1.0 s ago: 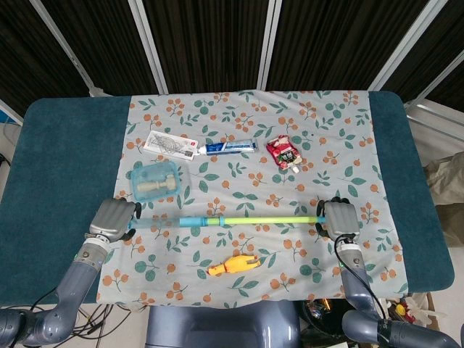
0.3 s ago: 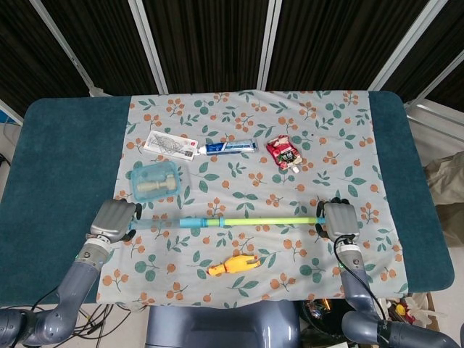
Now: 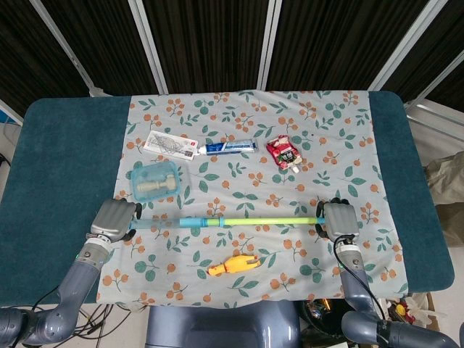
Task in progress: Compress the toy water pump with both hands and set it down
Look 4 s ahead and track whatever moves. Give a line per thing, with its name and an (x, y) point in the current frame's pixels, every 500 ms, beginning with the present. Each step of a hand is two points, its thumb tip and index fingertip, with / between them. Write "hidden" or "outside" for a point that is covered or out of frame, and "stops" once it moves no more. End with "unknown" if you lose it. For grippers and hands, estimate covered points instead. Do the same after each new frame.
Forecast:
green and blue toy water pump: (229, 222) (230, 221) (231, 220) (232, 219) (234, 220) (235, 221) (238, 223) stops
left robot hand: (134, 231)/(138, 218) (139, 230)/(144, 217) (149, 230)/(154, 217) (162, 228)/(166, 215) (172, 228)/(176, 215) (175, 229)/(180, 216) (172, 235)/(181, 200) (156, 233)/(165, 185) (81, 251)/(75, 197)
right robot hand: (317, 225)/(318, 215) (312, 223)/(313, 215) (304, 222)/(304, 213) (295, 221)/(296, 212) (289, 222)/(290, 214) (287, 225)/(287, 215) (290, 230)/(287, 206) (312, 232)/(312, 190) (378, 258)/(385, 206)

